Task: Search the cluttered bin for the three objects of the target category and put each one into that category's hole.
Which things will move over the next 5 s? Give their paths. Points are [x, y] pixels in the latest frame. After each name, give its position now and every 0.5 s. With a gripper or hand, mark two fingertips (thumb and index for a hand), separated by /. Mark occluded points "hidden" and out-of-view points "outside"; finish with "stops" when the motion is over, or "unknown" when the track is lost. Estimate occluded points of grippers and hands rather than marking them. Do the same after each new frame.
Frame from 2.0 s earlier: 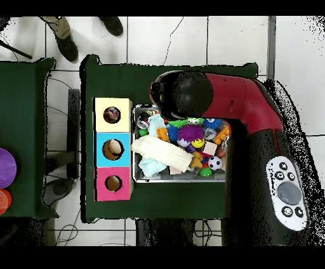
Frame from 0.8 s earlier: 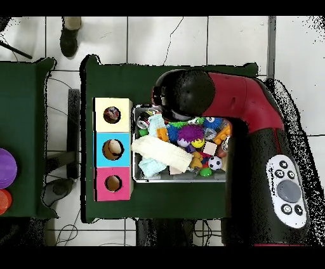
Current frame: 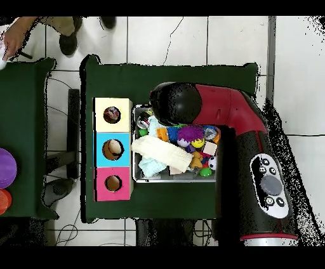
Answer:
human hand: [5, 49]/[5, 60] [1, 93]/[1, 104] outside outside outside outside outside outside outside outside outside
gripper: [165, 97]/[177, 96] [164, 97]/[175, 97] [159, 103]/[171, 102] [157, 104]/[168, 103] [155, 113]/[166, 112] [158, 132]/[168, 131] [161, 144]/[171, 144] [155, 142]/[165, 141] [158, 142]/[167, 141] [159, 143]/[168, 142] [163, 142]/[166, 142]

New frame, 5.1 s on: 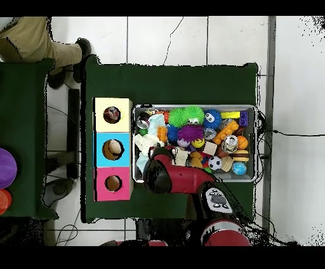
cream cloth: [160, 150] [161, 149] [165, 153] [166, 151] [165, 150] [171, 151] [173, 149] [176, 144] [184, 139] [192, 136] [193, 134]
small orange building block: [162, 134] [164, 137] [171, 140] [173, 137] [173, 135] [180, 135] [182, 131] [184, 125] [191, 118] [200, 115] [201, 113]
gripper: [163, 142]/[166, 142] [165, 145]/[167, 145] [173, 153]/[176, 153] [175, 146]/[178, 146] [173, 145]/[176, 145] [180, 146]/[183, 146] [184, 143]/[187, 143] [184, 137]/[188, 137] [192, 130]/[195, 130] [203, 127]/[206, 128] [202, 126]/[205, 126]

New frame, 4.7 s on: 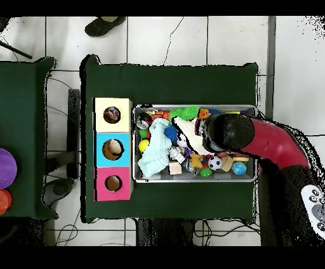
cream cloth: [194, 134] [192, 133] [198, 132] [201, 129] [202, 129] [203, 130] [205, 125] [204, 122] stops
small orange building block: [204, 115] [200, 111] [207, 111] [210, 108] [211, 108] [213, 110] [213, 105] stops
gripper: [204, 127]/[207, 127] [201, 124]/[203, 124] [207, 123]/[210, 123] [211, 120]/[214, 120] [212, 120]/[215, 120] [215, 121]/[217, 122] [215, 117]/[218, 117] [214, 112]/[225, 114] [213, 108]/[224, 109] [197, 111]/[208, 110] [171, 117]/[182, 114]

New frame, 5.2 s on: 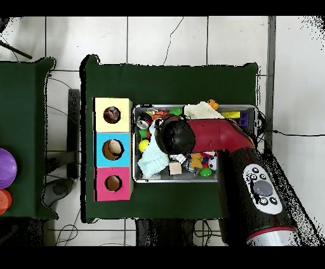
gripper: [167, 120]/[177, 118] [170, 126]/[180, 124] [172, 125]/[181, 123] [166, 133]/[176, 131] [164, 141]/[174, 140] [158, 141]/[168, 141] [151, 139]/[161, 138] [155, 144]/[164, 144] [159, 140]/[168, 140] [162, 139]/[166, 139] [166, 139]/[166, 139]

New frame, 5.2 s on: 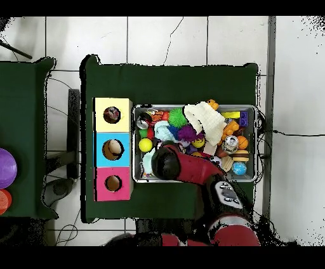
light blue cloth: [159, 147] [172, 146] [186, 144] [182, 144] [181, 144] [181, 143] [180, 142] stops
gripper: [169, 141]/[169, 141] [193, 145]/[193, 145] [200, 137]/[201, 138] [194, 136]/[194, 136] [193, 135]/[193, 135] [192, 135]/[192, 135] [190, 134]/[190, 134] [185, 133]/[195, 133] [182, 133]/[192, 133] [169, 133]/[179, 132] [158, 133]/[169, 131]

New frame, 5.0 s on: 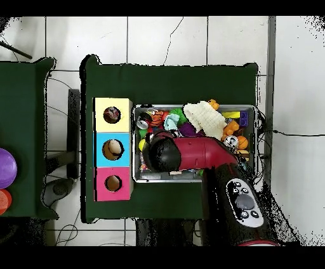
red drink can: hidden hidden hidden [164, 160] [164, 160] [163, 160] [163, 162] [162, 163] [162, 163] [162, 164] [162, 167]
gripper: [158, 133]/[169, 131] [160, 137]/[170, 135] [160, 150]/[170, 148] [150, 159]/[160, 157] [140, 160]/[149, 159] [143, 160]/[152, 159] [144, 165]/[153, 164] [145, 166]/[154, 165] [149, 165]/[153, 165] [153, 164]/[153, 164] [152, 159]/[152, 159]

